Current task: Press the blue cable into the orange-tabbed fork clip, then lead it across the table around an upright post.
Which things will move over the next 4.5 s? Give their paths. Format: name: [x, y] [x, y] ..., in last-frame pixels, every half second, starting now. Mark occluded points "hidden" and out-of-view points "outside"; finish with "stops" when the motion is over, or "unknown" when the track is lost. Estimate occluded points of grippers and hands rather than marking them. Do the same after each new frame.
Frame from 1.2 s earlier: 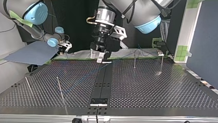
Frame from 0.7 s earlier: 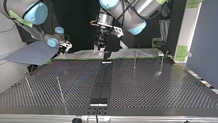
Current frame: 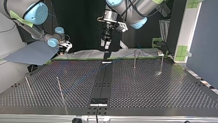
robot's left gripper: [105, 47] [112, 42] [117, 36] [120, 31] stops

